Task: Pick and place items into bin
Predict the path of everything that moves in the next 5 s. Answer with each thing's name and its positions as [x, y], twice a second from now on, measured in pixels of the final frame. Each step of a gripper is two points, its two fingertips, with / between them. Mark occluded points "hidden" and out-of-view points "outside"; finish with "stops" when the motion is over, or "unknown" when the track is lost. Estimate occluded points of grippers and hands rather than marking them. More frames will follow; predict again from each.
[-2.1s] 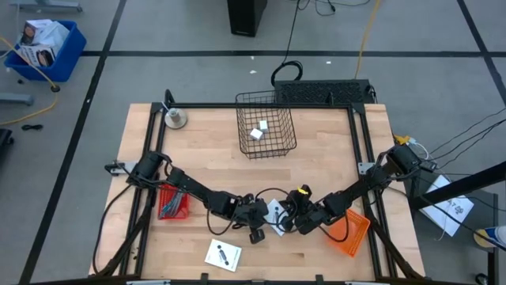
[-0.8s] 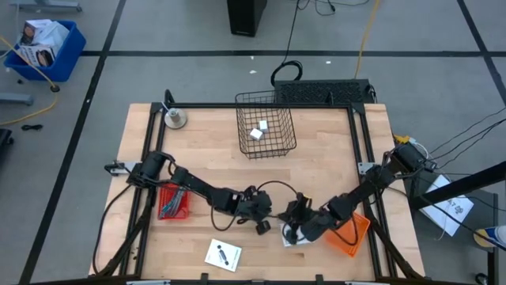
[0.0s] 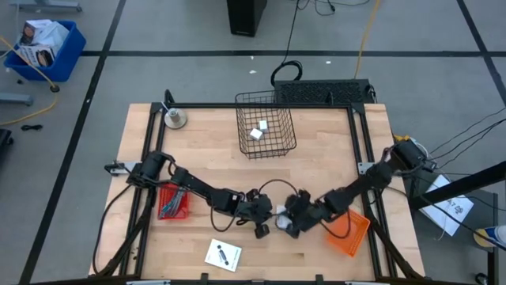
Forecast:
white labelled box: [285, 218] [283, 206] [285, 204] [284, 204] [283, 204] [281, 204] [279, 205] stops
robot's right gripper: [283, 215]/[283, 215] [274, 207]/[274, 207] [297, 197]/[297, 197] [303, 199]/[303, 199] [294, 197]/[294, 197] [292, 198]/[292, 198] [292, 199]/[292, 199] [287, 199]/[287, 199] [283, 204]/[283, 204] stops

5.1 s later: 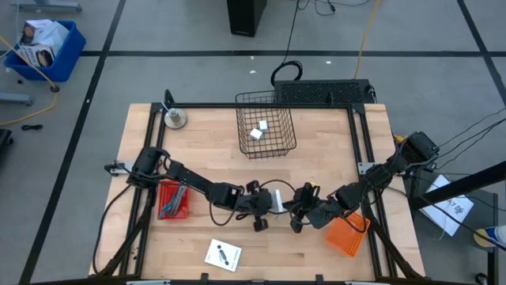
robot's left gripper: [272, 206]/[272, 208] [272, 206]/[273, 208] [272, 207]/[272, 208] [270, 206]/[271, 208] [265, 205]/[265, 207] [261, 202]/[262, 203] [258, 199]/[259, 200] [260, 202]/[261, 204] [241, 206]/[241, 208] [238, 211]/[238, 213] [238, 213]/[237, 215]
robot's right gripper: [281, 206]/[281, 206] [281, 206]/[281, 206] [281, 206]/[281, 206] [281, 206]/[281, 206] [286, 205]/[286, 205] [287, 202]/[287, 202] [288, 194]/[293, 186] [286, 192]/[292, 183] [282, 197]/[286, 189] [270, 198]/[279, 191] [269, 205]/[282, 196]

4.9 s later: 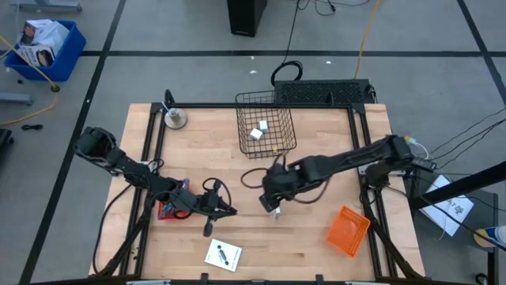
white labelled box: [276, 203] [276, 203] [276, 203] [276, 203] [282, 207] [293, 211] [326, 223] [345, 230] hidden hidden hidden
robot's right gripper: [268, 202]/[281, 195] [271, 203]/[283, 194] [265, 201]/[277, 192] [269, 202]/[281, 194] [275, 205]/[282, 200] [292, 209]/[293, 208] [342, 211]/[343, 209] [347, 220]/[348, 219] [351, 222]/[352, 220] [353, 223]/[354, 222] [355, 217]/[356, 215]

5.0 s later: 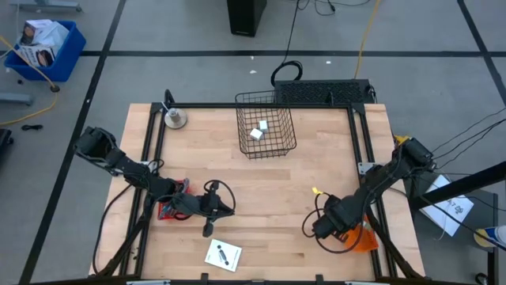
orange plastic bin: [357, 233] [347, 224] [338, 218] [331, 199] [328, 197] stops
robot's left gripper: [235, 213]/[235, 215] [236, 211]/[235, 213] [235, 211]/[235, 213] [235, 211]/[235, 213] [235, 211]/[235, 213] [235, 211]/[235, 213] [235, 211]/[235, 213] [235, 211]/[235, 213] [234, 215]/[234, 216] [222, 237]/[222, 239] [210, 250]/[210, 250]
robot's right gripper: [355, 217]/[356, 215] [343, 211]/[344, 210] [335, 210]/[336, 208] [329, 191]/[331, 190] [339, 198]/[340, 197] [330, 200]/[331, 199] [325, 200]/[330, 195] [329, 194]/[336, 189] [270, 223]/[272, 217] [259, 244]/[259, 238] [250, 255]/[250, 255]

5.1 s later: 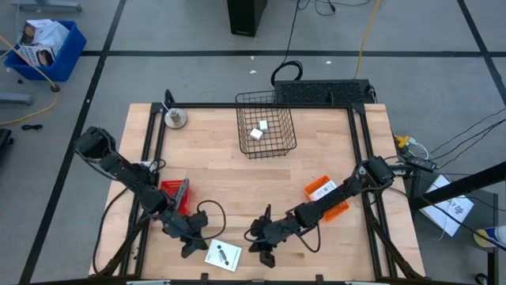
white box with product picture: [223, 255] [223, 256] [228, 257] [234, 236] [239, 232] [240, 239] [240, 241] [240, 241] [242, 243] [242, 240] [241, 238]
robot's left gripper: [207, 251]/[207, 251] [206, 247]/[206, 247] [215, 259]/[215, 260] [230, 244]/[230, 244] [243, 232]/[243, 232] [244, 213]/[244, 213] [233, 226]/[233, 226] [229, 234]/[229, 234] [236, 234]/[237, 235] [238, 230]/[238, 231] [240, 228]/[240, 229]
robot's right gripper: [250, 254]/[250, 253] [246, 253]/[246, 253] [242, 253]/[242, 253] [243, 225]/[243, 225] [242, 224]/[242, 224] [250, 226]/[250, 226] [251, 244]/[251, 244] [257, 248]/[257, 248] [249, 244]/[249, 244] [246, 242]/[246, 242] [244, 239]/[244, 239]

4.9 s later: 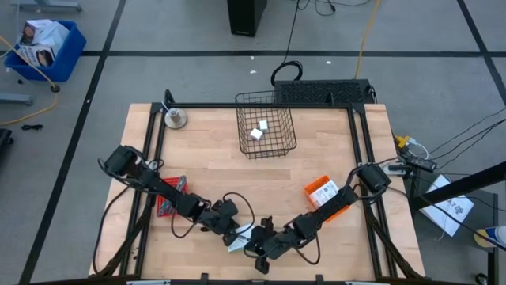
white box with product picture: [241, 238] [240, 236] [239, 233] [238, 229] [238, 228] [238, 227] [239, 226] [239, 226] [239, 226] [250, 221] [274, 208]
robot's left gripper: [240, 229]/[240, 229] [241, 229]/[241, 229] [243, 225]/[243, 226] [246, 221]/[246, 222] [244, 219]/[245, 220] [243, 218]/[244, 220] [243, 218]/[244, 219] [243, 217]/[244, 218] [243, 217]/[244, 218] [245, 216]/[246, 218] [249, 208]/[250, 209]
robot's right gripper: [244, 239]/[244, 239] [240, 231]/[240, 231] [238, 226]/[238, 226] [238, 223]/[238, 223] [237, 223]/[237, 223] [237, 227]/[237, 227] [246, 229]/[246, 229] [245, 228]/[243, 214] [245, 228]/[242, 214] [246, 225]/[245, 223] [265, 215]/[266, 213]

